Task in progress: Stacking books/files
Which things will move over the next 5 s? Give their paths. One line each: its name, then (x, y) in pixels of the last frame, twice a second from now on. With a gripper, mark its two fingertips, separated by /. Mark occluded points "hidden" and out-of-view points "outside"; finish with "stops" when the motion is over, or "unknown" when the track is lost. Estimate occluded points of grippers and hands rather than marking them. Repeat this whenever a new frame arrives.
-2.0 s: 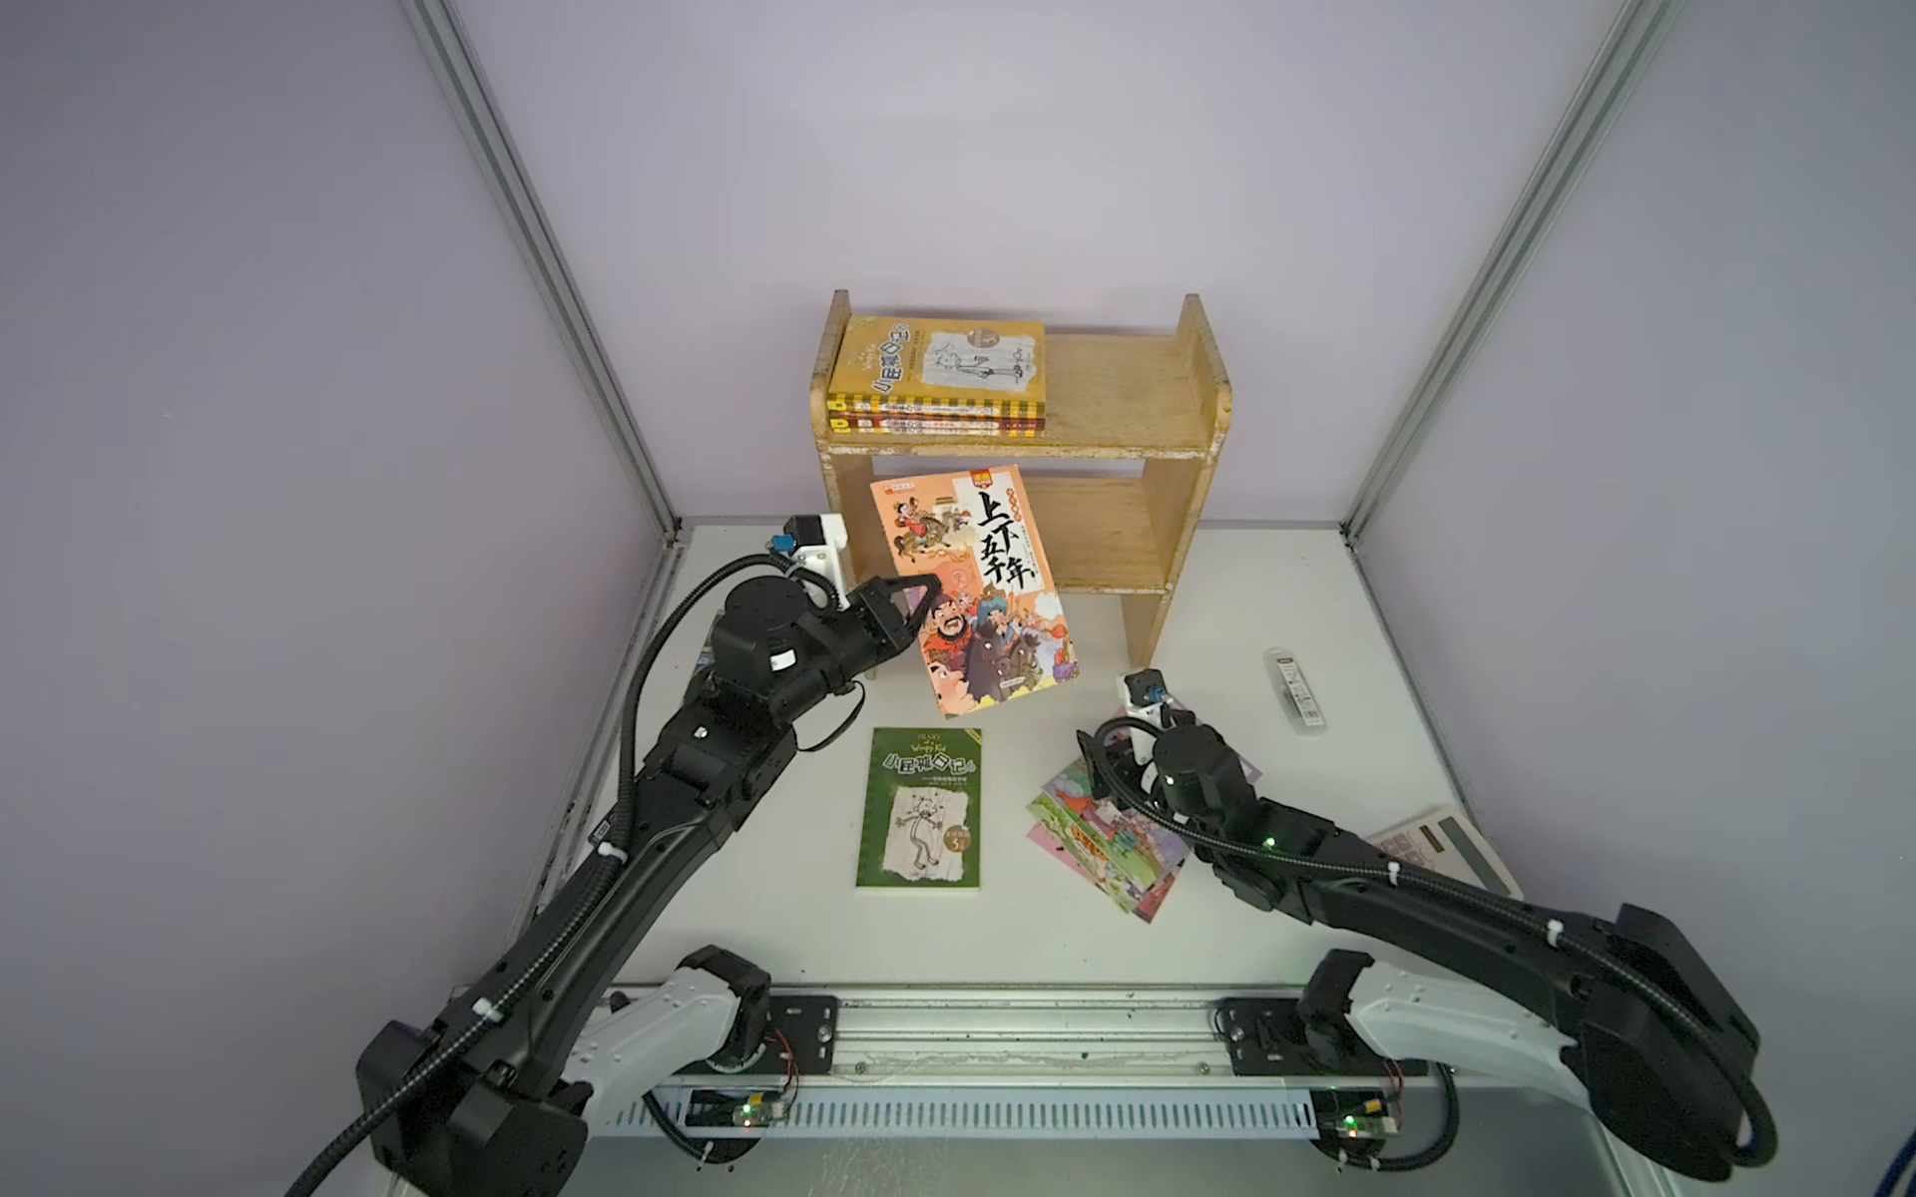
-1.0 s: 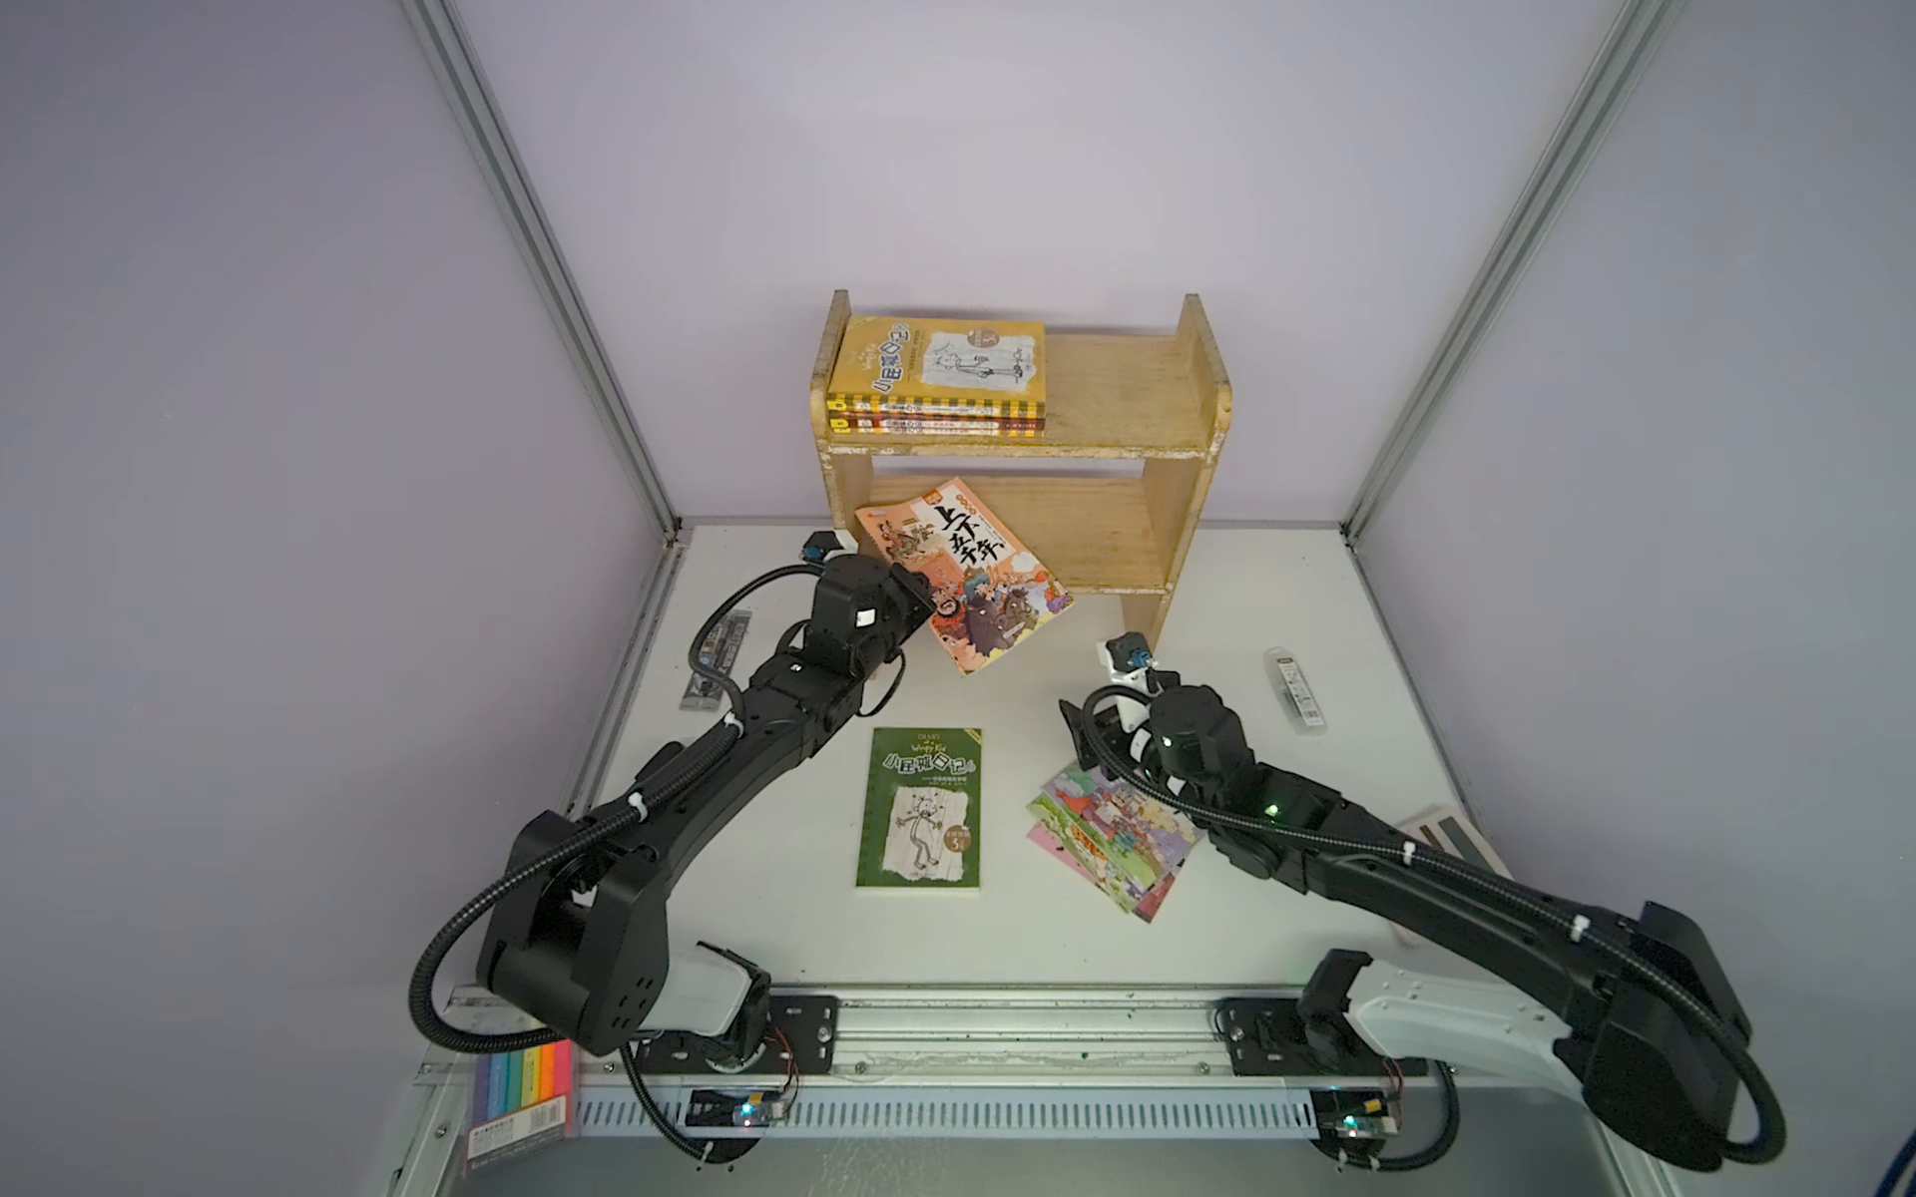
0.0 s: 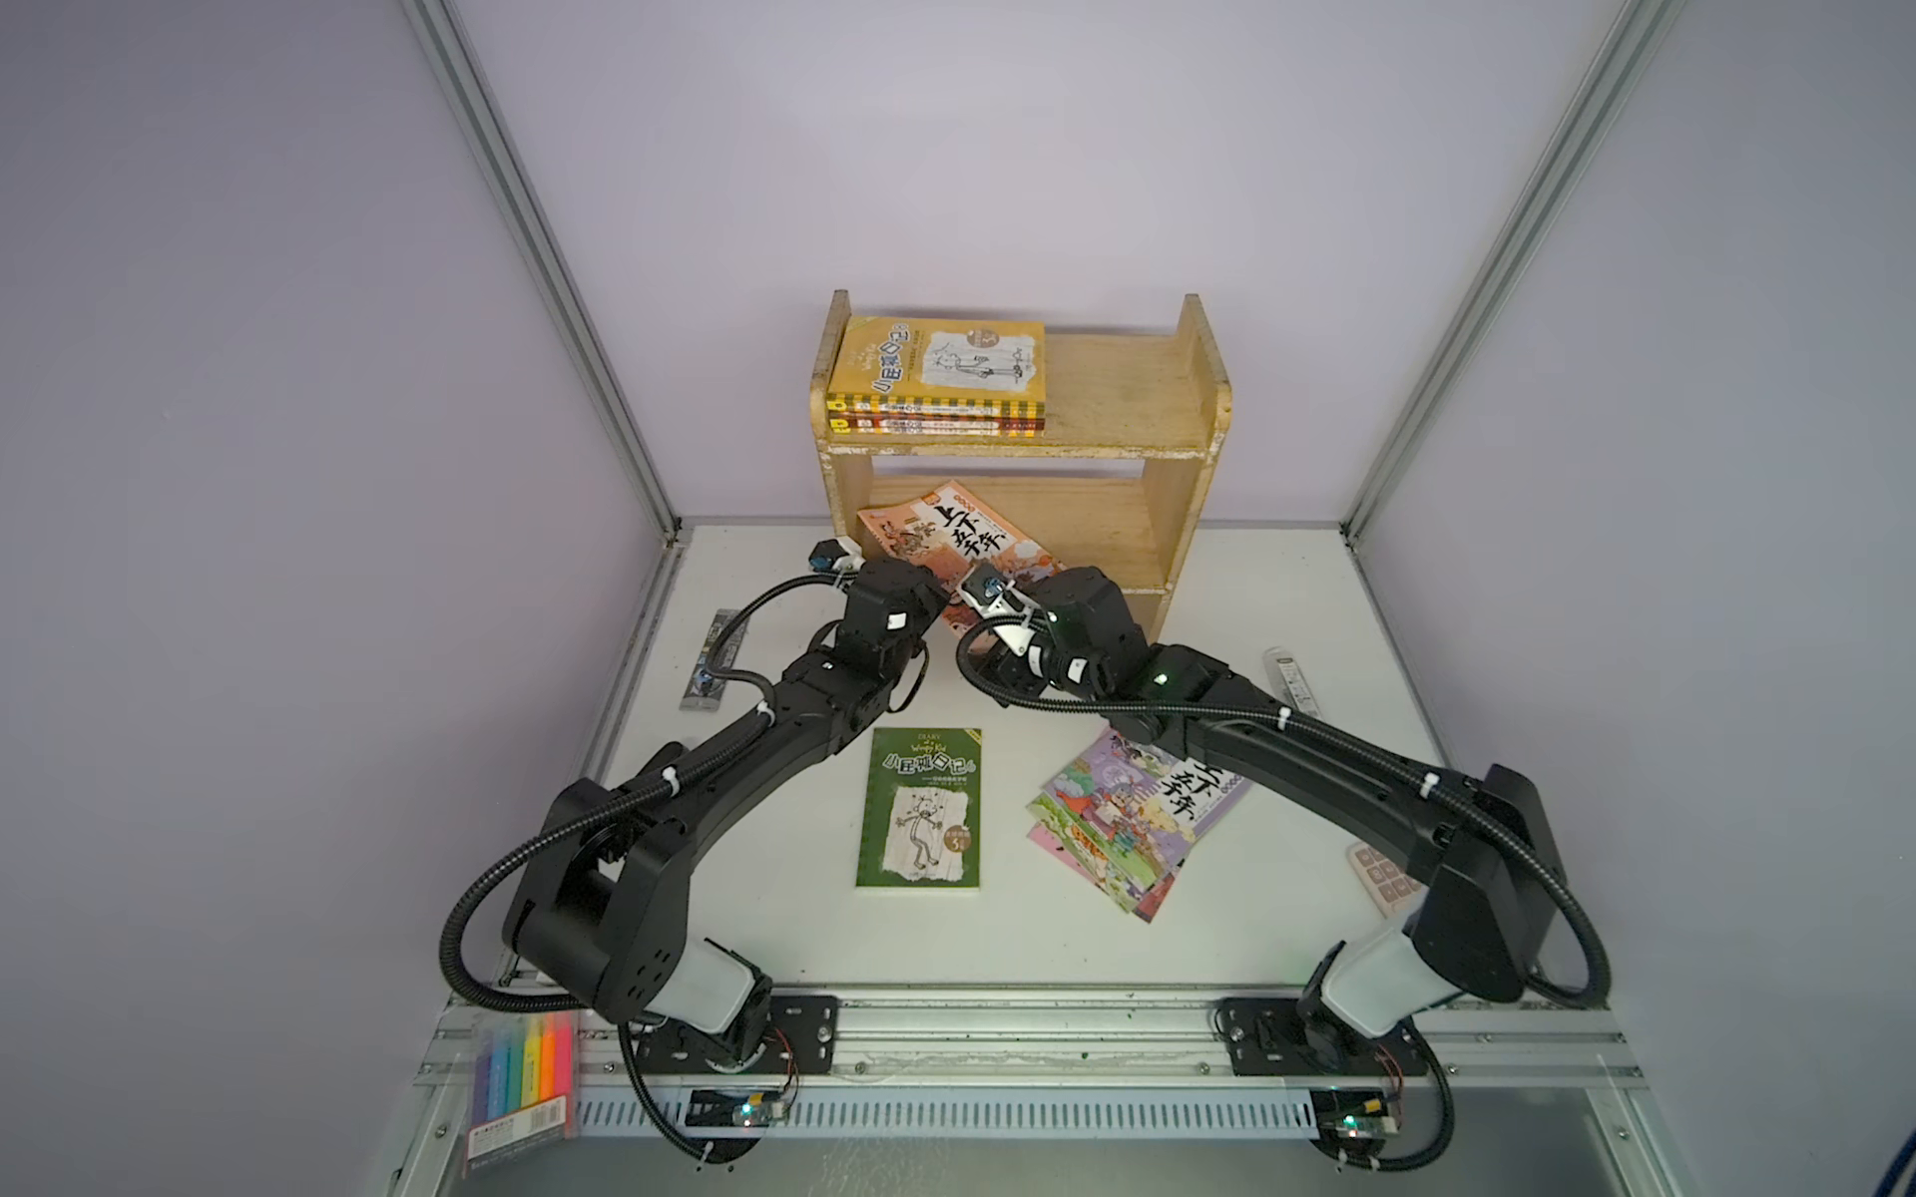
orange cartoon book: (964, 563) (970, 560) (976, 551) (982, 546) (988, 542) stops
robot's left gripper: (918, 576)/(923, 568) (906, 582)/(917, 568) (866, 620)/(897, 579) (808, 653)/(846, 609) (795, 673)/(835, 627) (777, 679)/(816, 631) (773, 687)/(813, 639) (774, 691)/(813, 642) (772, 694)/(811, 645) (767, 702)/(806, 653) (760, 707)/(799, 657)
robot's right gripper: (965, 654)/(1012, 597) (964, 639)/(1010, 583) (999, 631)/(1049, 578) (1046, 615)/(1103, 572) (1071, 611)/(1132, 574) (1064, 619)/(1123, 577) (1066, 595)/(1127, 555) (1071, 588)/(1133, 552) (1059, 577)/(1119, 556) (1057, 554)/(1109, 551) (1042, 548)/(1095, 547)

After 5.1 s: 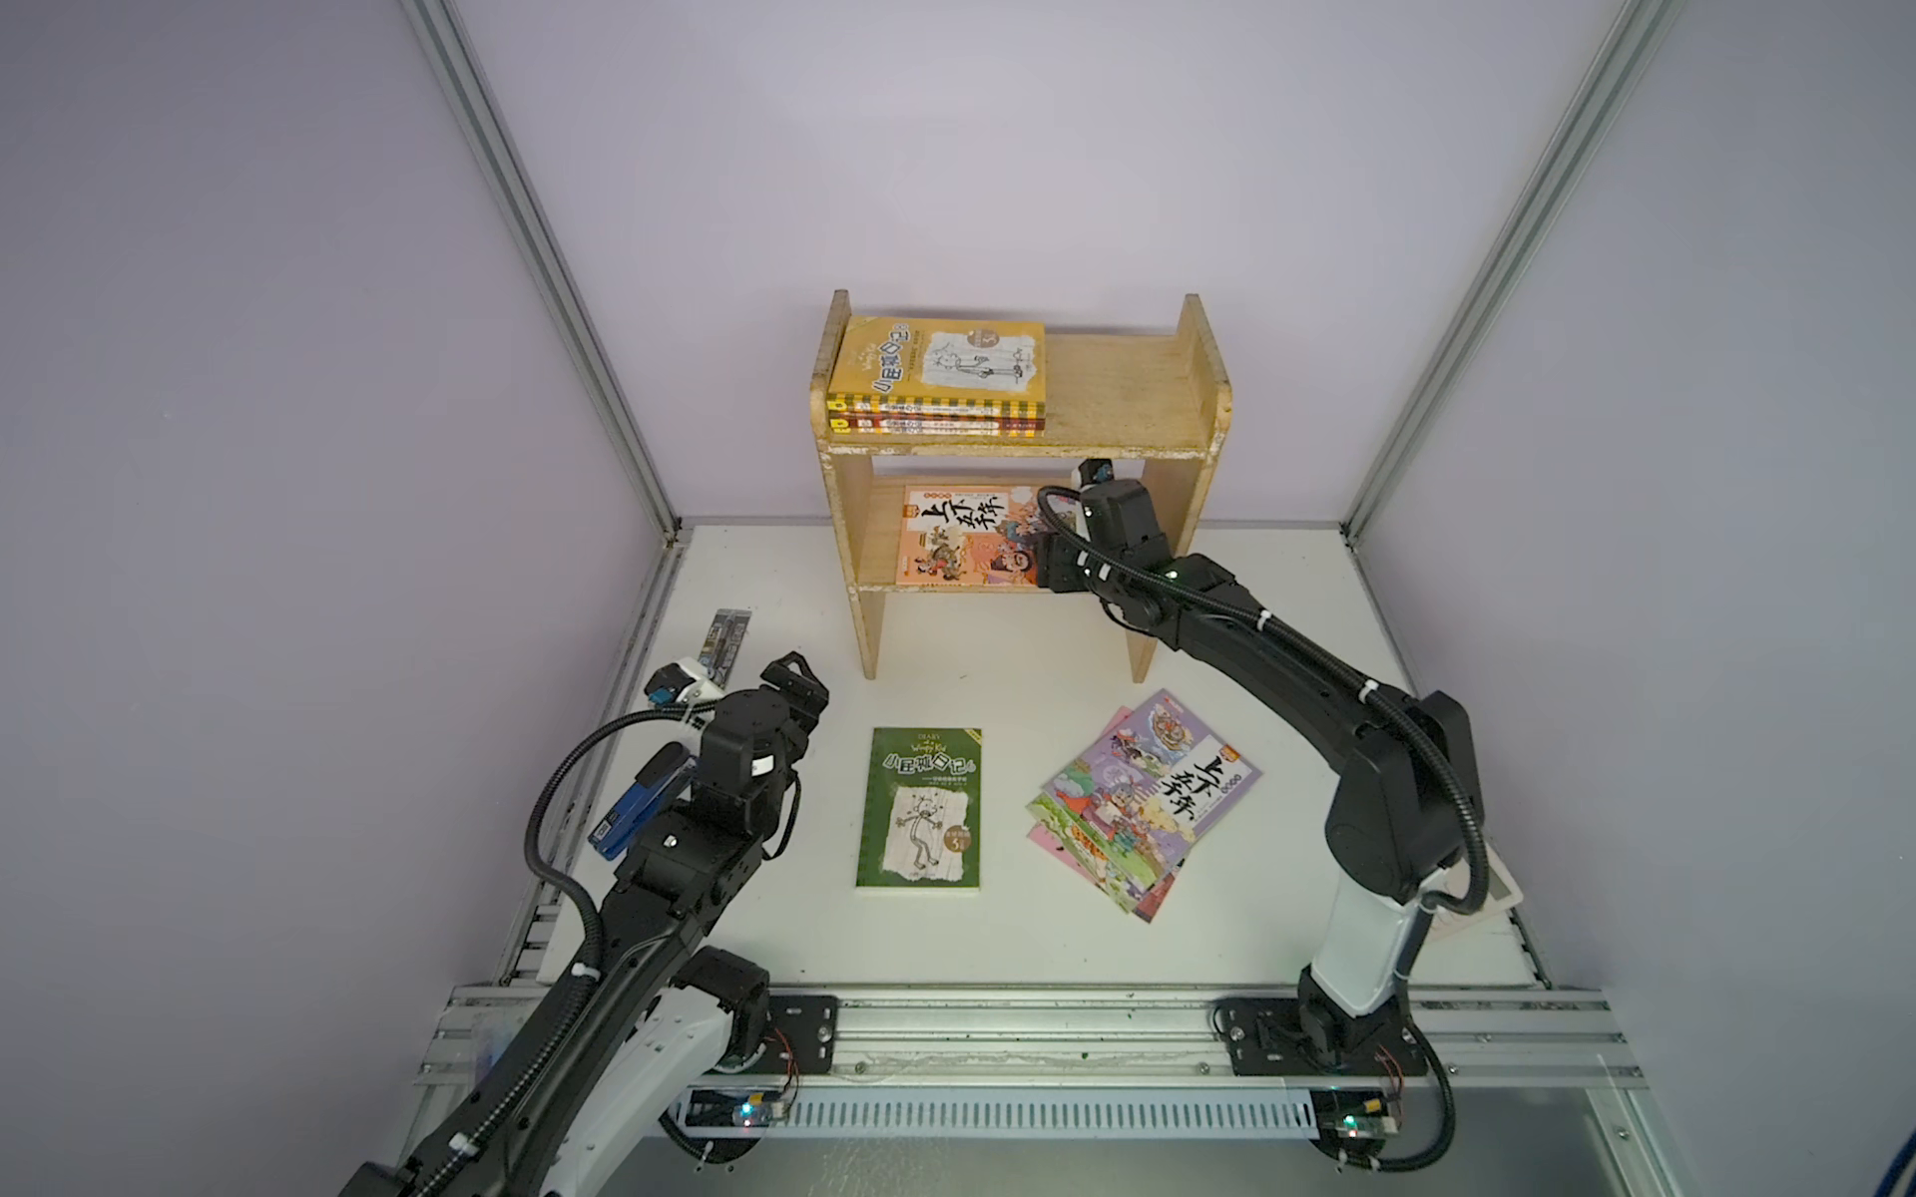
orange cartoon book: (994, 536) (967, 533) stops
robot's left gripper: (758, 708)/(797, 657) (751, 712)/(789, 660) (743, 716)/(782, 664) (743, 719)/(782, 666) (814, 679)/(874, 647) (950, 717)/(1011, 715) (1043, 744)/(1090, 749) (1069, 761)/(1112, 767) (1076, 766)/(1110, 770) (1096, 771)/(1120, 773) (1111, 771)/(1115, 771)
robot's right gripper: (1036, 547)/(1089, 545) (1010, 545)/(1060, 543) (998, 543)/(1049, 541) (1015, 537)/(1072, 532) (1072, 591)/(1130, 579) (1121, 721)/(1180, 719) (1161, 777)/(1215, 787) (1147, 785)/(1194, 796) (1137, 764)/(1181, 775) (1132, 751)/(1175, 762) (1133, 746)/(1176, 758)

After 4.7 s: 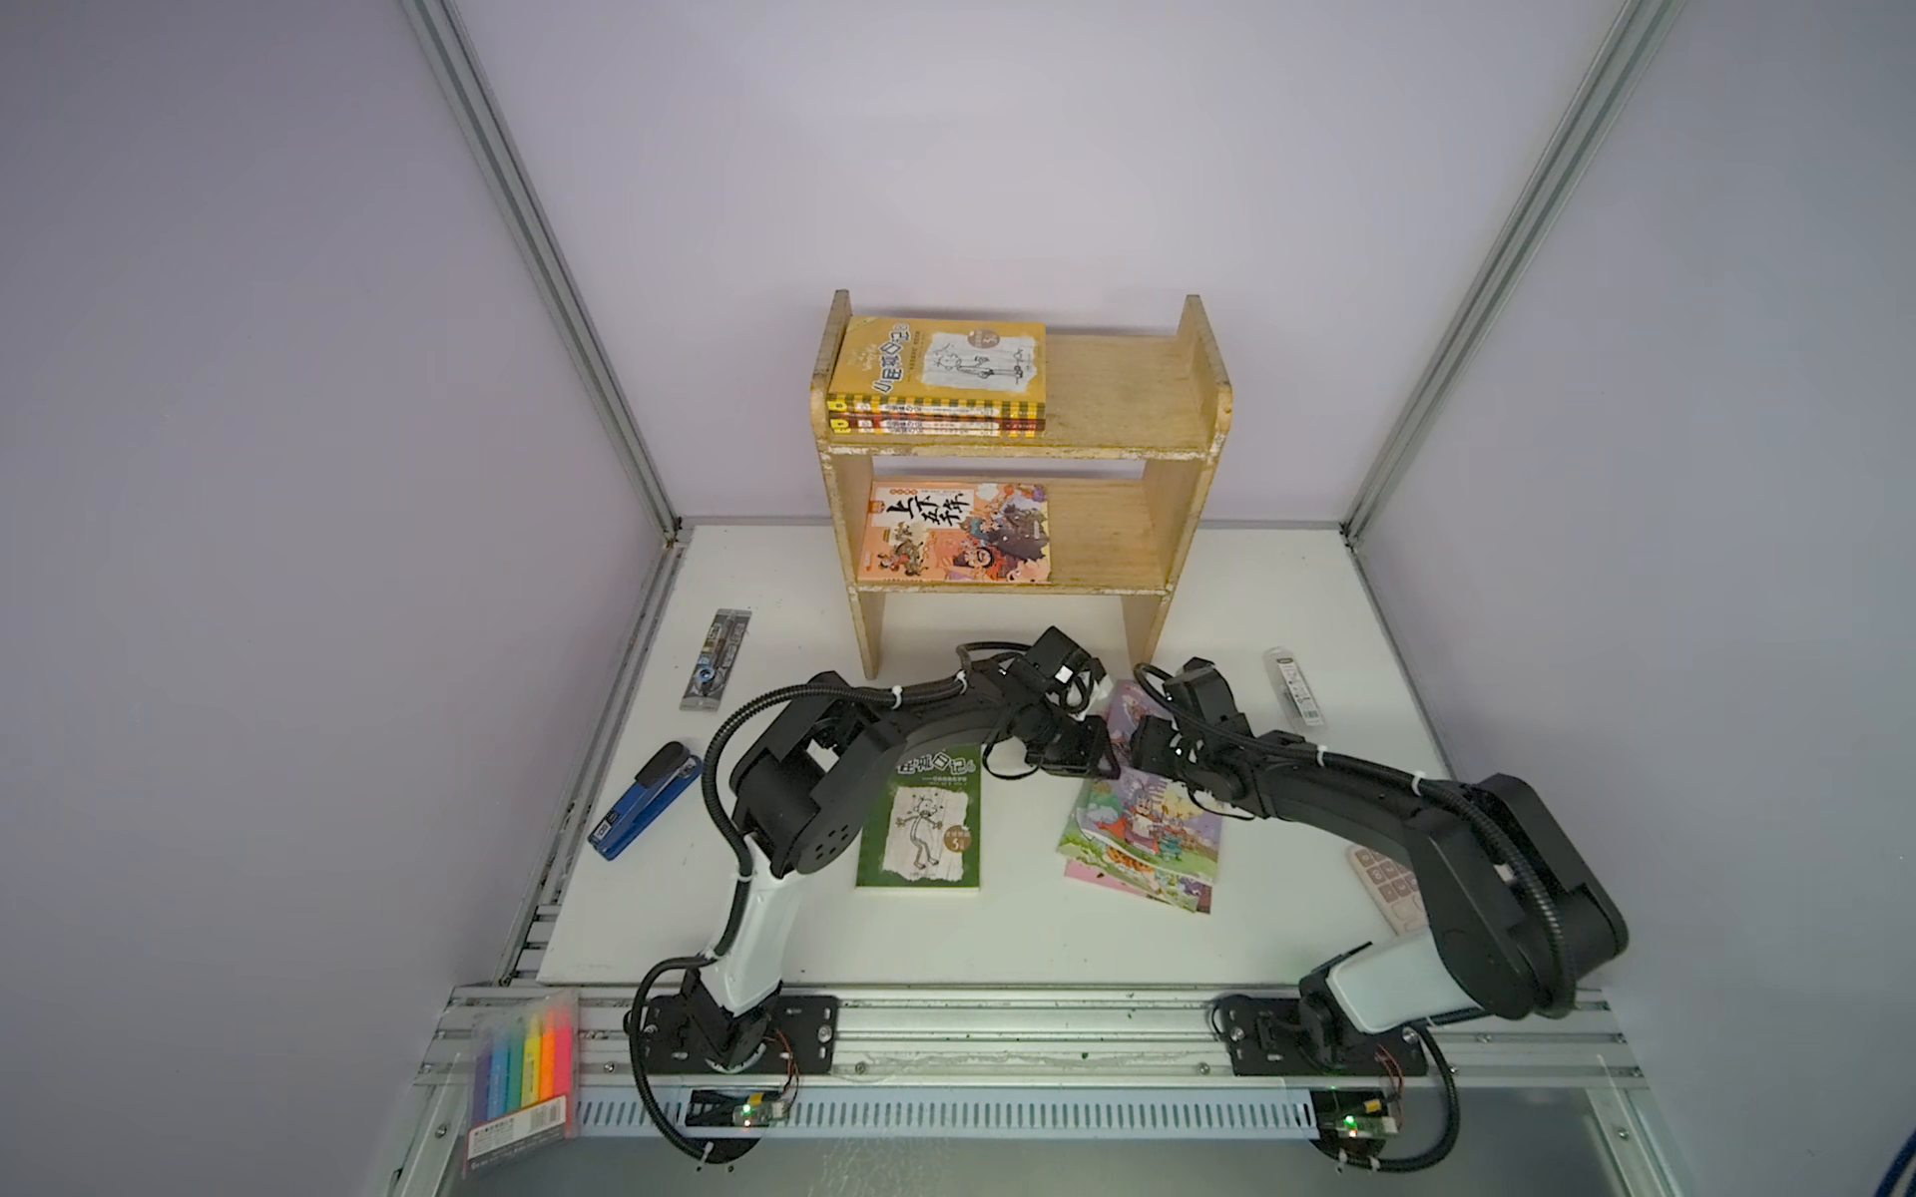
purple cartoon book: (1153, 775) (1148, 765) (1108, 744) (1061, 719) (1023, 675) (1005, 604) (978, 553) (962, 537) (960, 537) (970, 544) (980, 546)
robot's left gripper: (1103, 772)/(1119, 774) (1112, 765)/(1117, 765) (1073, 740)/(1077, 741) (1014, 747)/(1019, 749) (980, 697)/(984, 699) (972, 628)/(976, 627) (944, 581)/(948, 579) (926, 565)/(930, 562) (930, 574)/(934, 571) (923, 585)/(935, 575) (896, 595)/(918, 577)
robot's right gripper: (1132, 750)/(1175, 761) (1133, 755)/(1181, 766) (1143, 704)/(1195, 704) (1147, 688)/(1199, 685) (1144, 680)/(1196, 674) (1138, 678)/(1189, 671) (1134, 667)/(1185, 658) (1109, 639)/(1162, 620) (1031, 619)/(1088, 579) (986, 617)/(1037, 570) (939, 625)/(984, 572)

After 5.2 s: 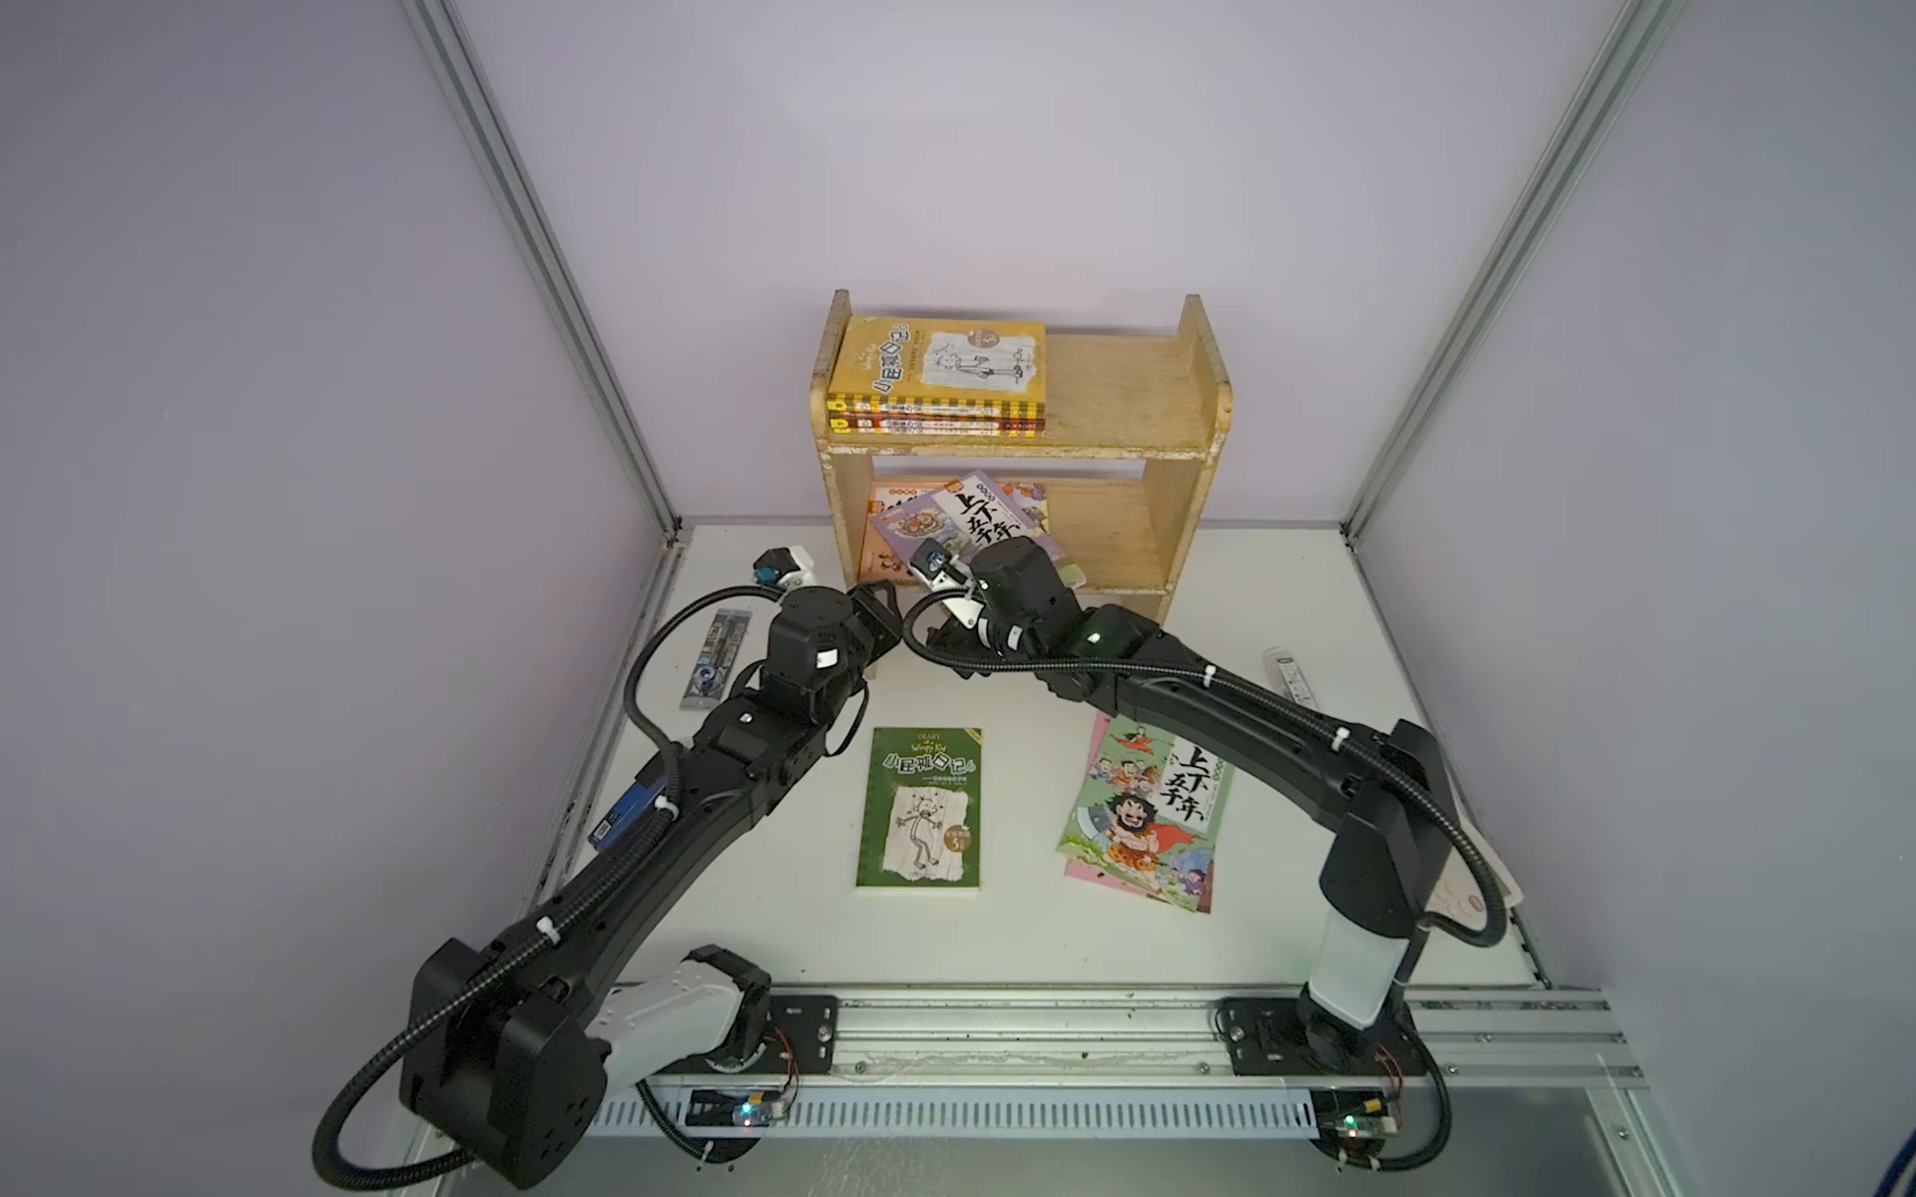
robot's left gripper: (861, 604)/(886, 585) (815, 633)/(840, 611) (818, 640)/(843, 618) (820, 644)/(845, 622) (821, 646)/(845, 624) (816, 651)/(849, 623) (803, 667)/(845, 631) (791, 674)/(834, 637) stops
robot's right gripper: (935, 628)/(980, 574) (959, 622)/(1004, 569) (1008, 622)/(1059, 572) (1050, 612)/(1105, 569) (1074, 606)/(1136, 572) (1056, 589)/(1122, 575) (1045, 565)/(1111, 562) (1038, 556)/(1104, 553) (1027, 553)/(1092, 534) (1028, 552)/(1093, 535) (1053, 545)/(1122, 548)

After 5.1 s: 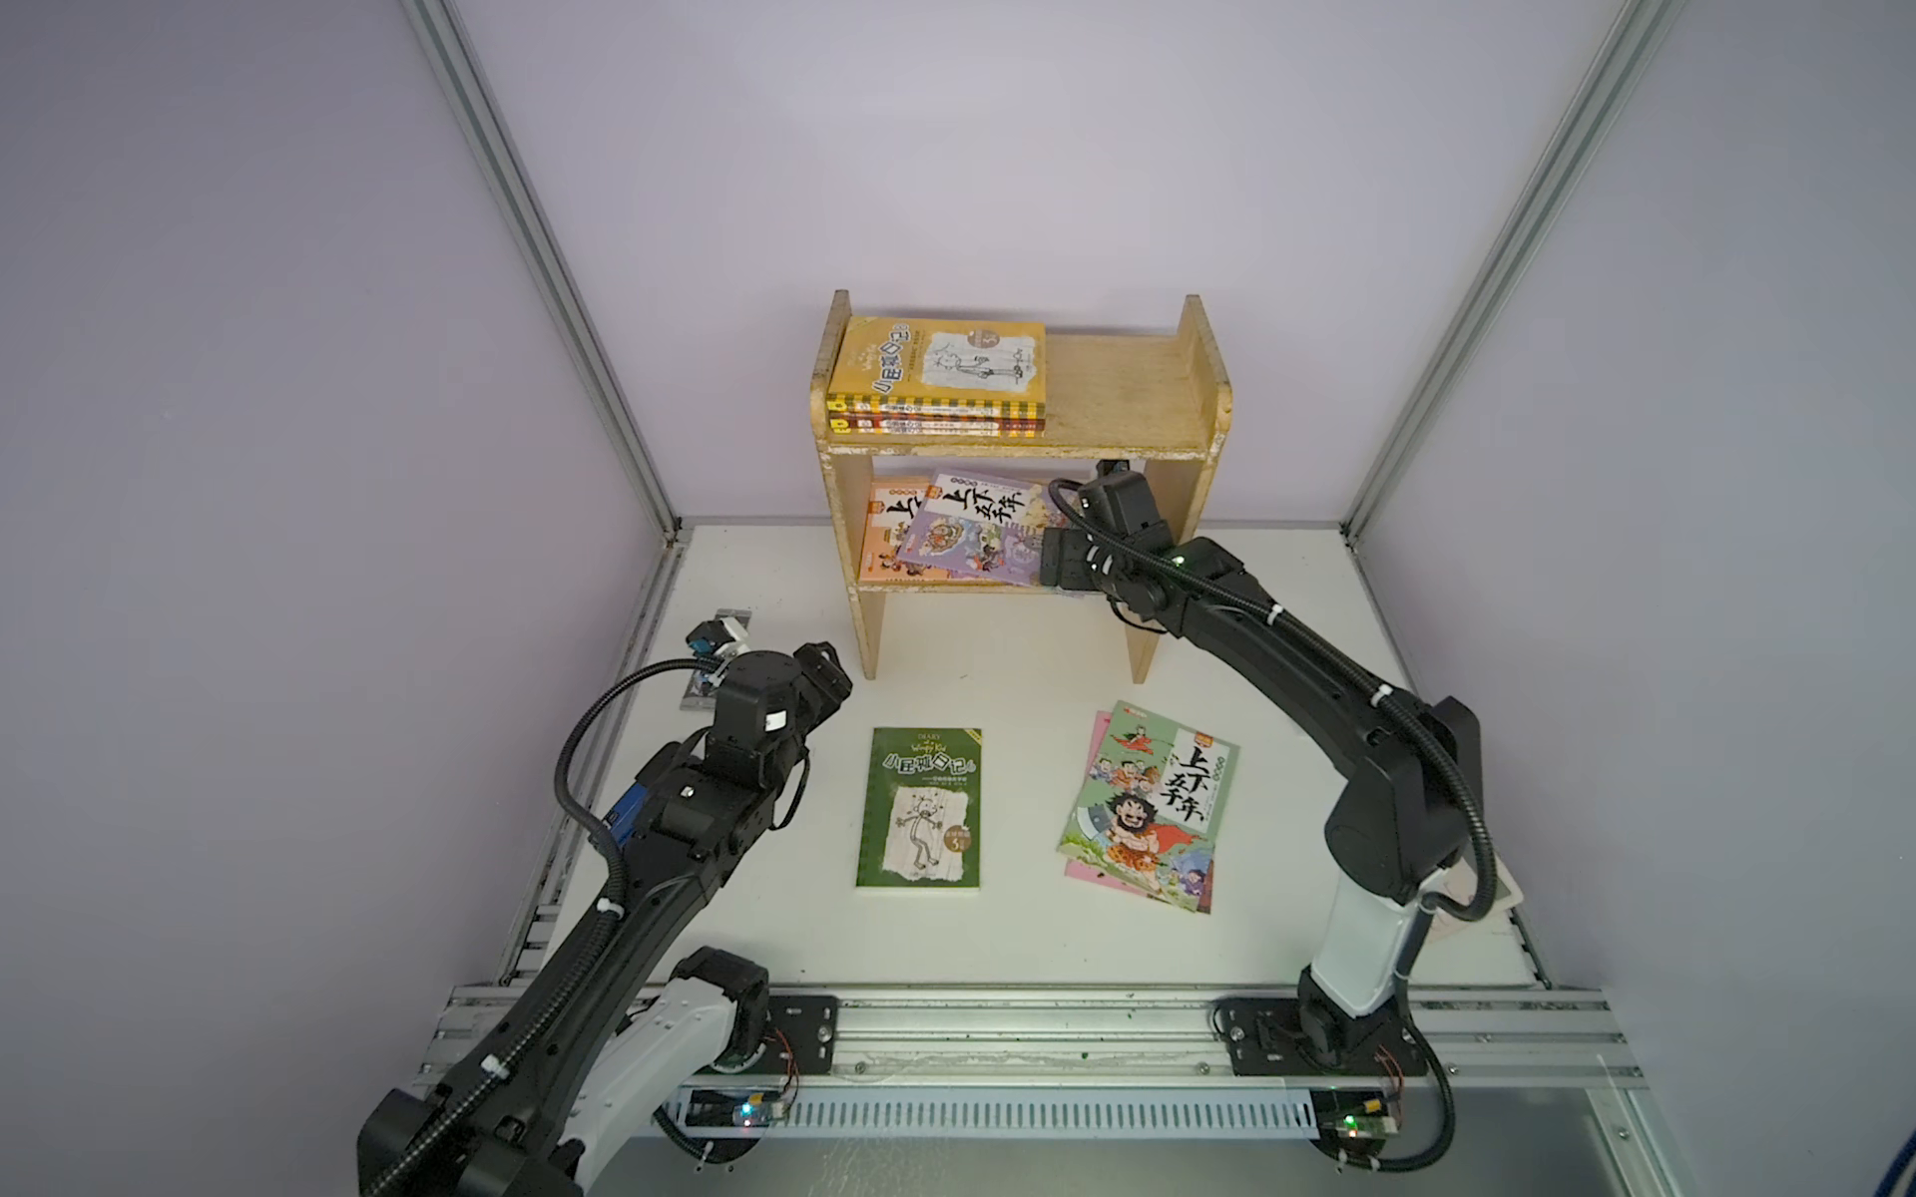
purple cartoon book: (1000, 533) (997, 533) (982, 537) (967, 537) stops
robot's right gripper: (1047, 550)/(1115, 553) (1032, 549)/(1098, 545) (1016, 558)/(1078, 542) (1006, 552)/(1067, 536) (996, 549)/(1055, 531) (991, 546)/(1050, 527) (999, 552)/(1062, 527) (1008, 587)/(1068, 548) (964, 594)/(1015, 539) stops

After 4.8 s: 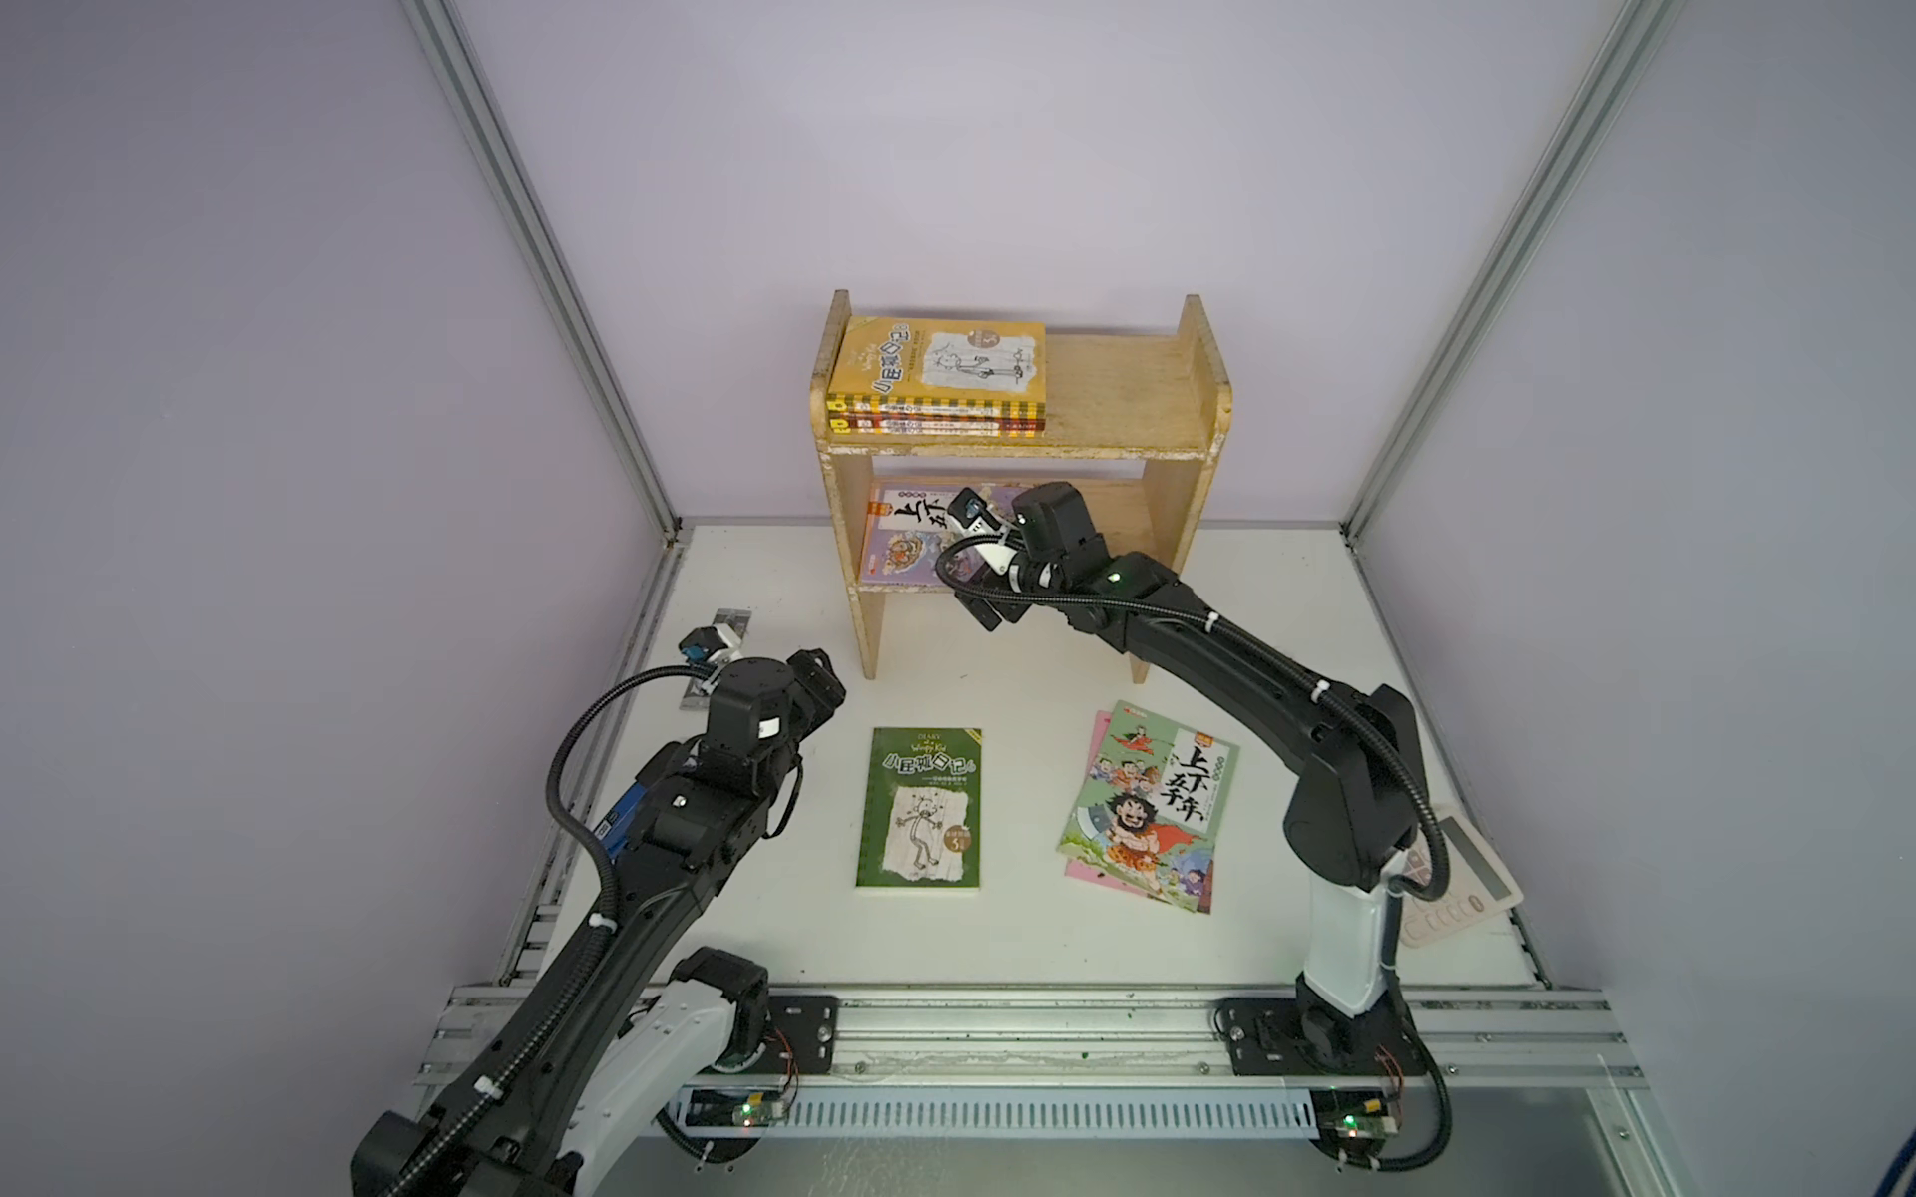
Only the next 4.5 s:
robot's left gripper: (777, 692)/(822, 655) (776, 692)/(821, 655) (776, 692)/(822, 655) (777, 692)/(822, 655) (776, 692)/(821, 654) (775, 693)/(820, 656) (780, 693)/(826, 657) (866, 679)/(919, 658) (986, 714)/(1039, 709) (1032, 735)/(1085, 737)
robot's right gripper: (959, 586)/(1008, 532) (959, 582)/(1008, 526) (969, 588)/(1017, 532) (995, 587)/(1044, 532) (1003, 581)/(1052, 528) (1001, 584)/(1050, 531) (1028, 569)/(1090, 534) (1076, 612)/(1139, 593) (1147, 726)/(1210, 734) (1170, 752)/(1228, 773)

